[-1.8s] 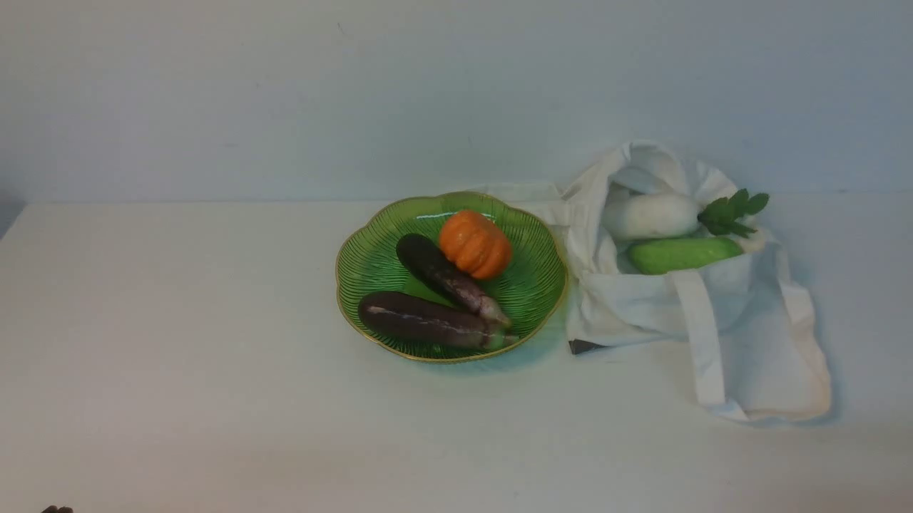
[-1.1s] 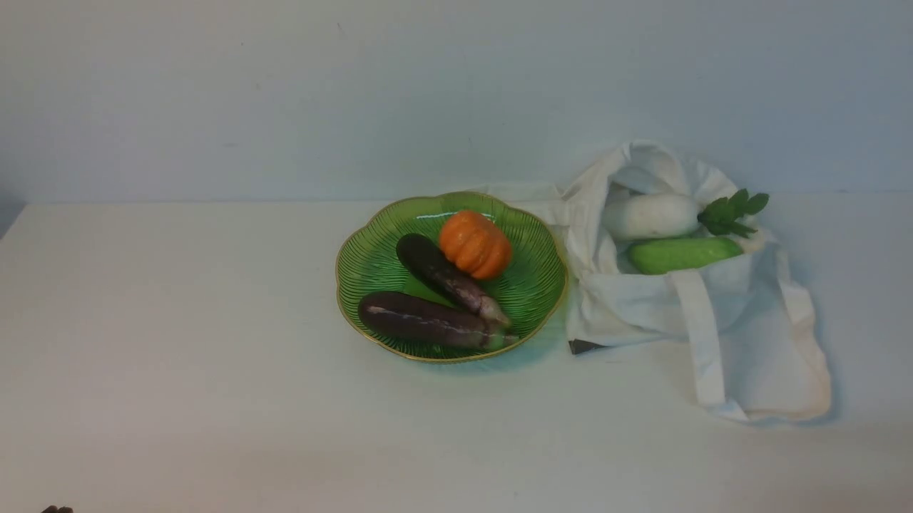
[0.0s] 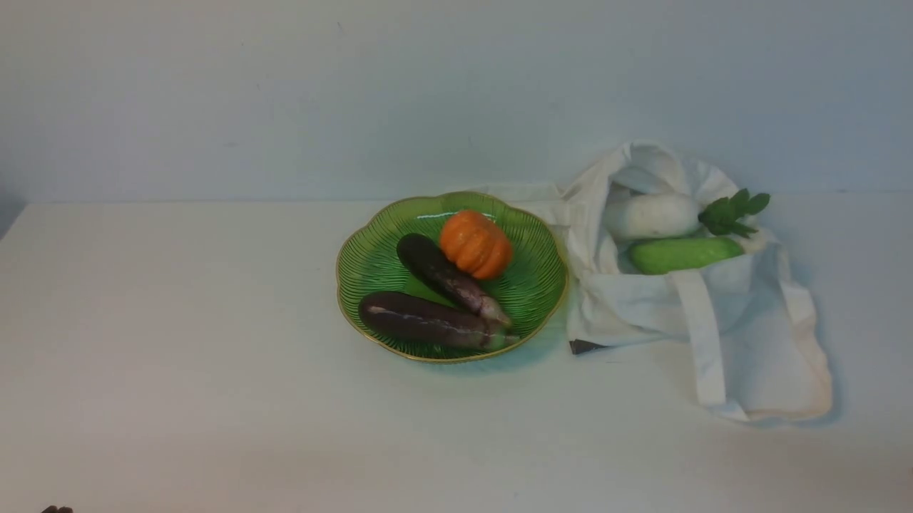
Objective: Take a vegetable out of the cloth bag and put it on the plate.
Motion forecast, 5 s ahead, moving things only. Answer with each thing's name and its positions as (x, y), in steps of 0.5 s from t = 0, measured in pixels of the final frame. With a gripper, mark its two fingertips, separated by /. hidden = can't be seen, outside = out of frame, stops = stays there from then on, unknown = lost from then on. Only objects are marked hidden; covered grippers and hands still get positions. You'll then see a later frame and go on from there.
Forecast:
green cucumber: (685, 255) (685, 255) (685, 255) (685, 255) (685, 255) (685, 257) (718, 221) (619, 195) (516, 235) (484, 275) (494, 299)
white radish with green leaves: (676, 215) (676, 215) (676, 215) (676, 215) (676, 216) (675, 218) (669, 236) stops
robot's right gripper: outside outside (765, 211)/(768, 211) (702, 242)/(728, 240) (689, 248)/(742, 242) (692, 265)/(731, 259) (722, 226)/(765, 217) (667, 184)/(711, 184) (486, 262)/(525, 257) (485, 252)/(541, 243) (539, 151)/(600, 142)

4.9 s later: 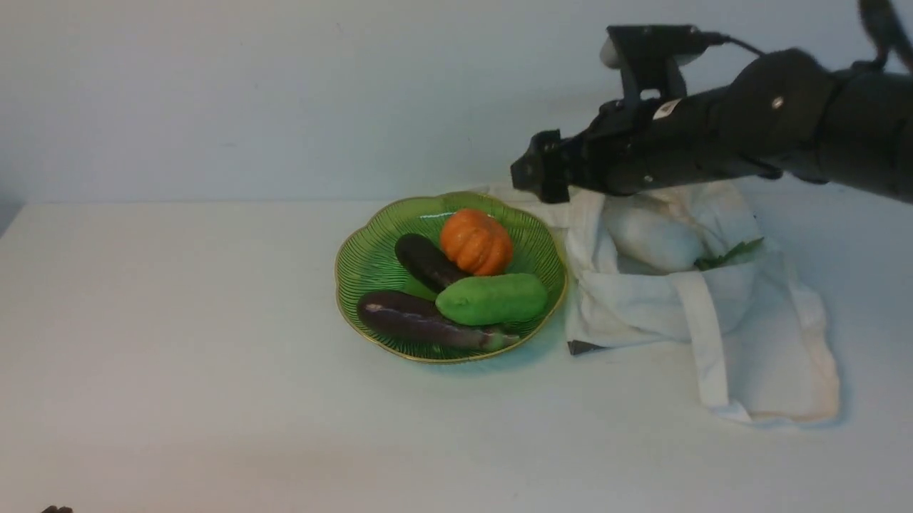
robot's right gripper: (521, 174)/(581, 166) (593, 120)/(655, 110) (748, 99)/(779, 92) outside outside outside outside outside outside stops

